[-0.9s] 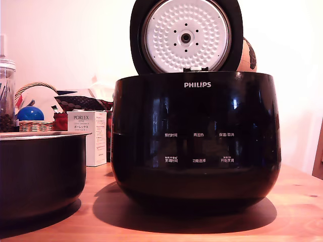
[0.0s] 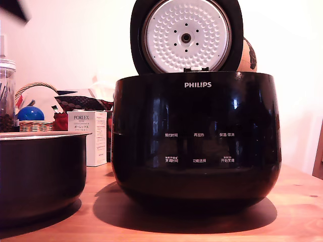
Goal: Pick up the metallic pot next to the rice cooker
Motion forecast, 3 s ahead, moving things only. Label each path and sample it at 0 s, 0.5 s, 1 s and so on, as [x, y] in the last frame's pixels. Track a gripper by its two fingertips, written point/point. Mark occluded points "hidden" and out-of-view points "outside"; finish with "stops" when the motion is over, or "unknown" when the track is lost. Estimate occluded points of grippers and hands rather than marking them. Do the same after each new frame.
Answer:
dark metal pot: [38, 175] [38, 175] [38, 175] [38, 175] [37, 172] [34, 163] [32, 154]
black robot gripper: outside outside outside outside [3, 155]/[0, 157] [2, 146]/[0, 148] [0, 137]/[0, 139]

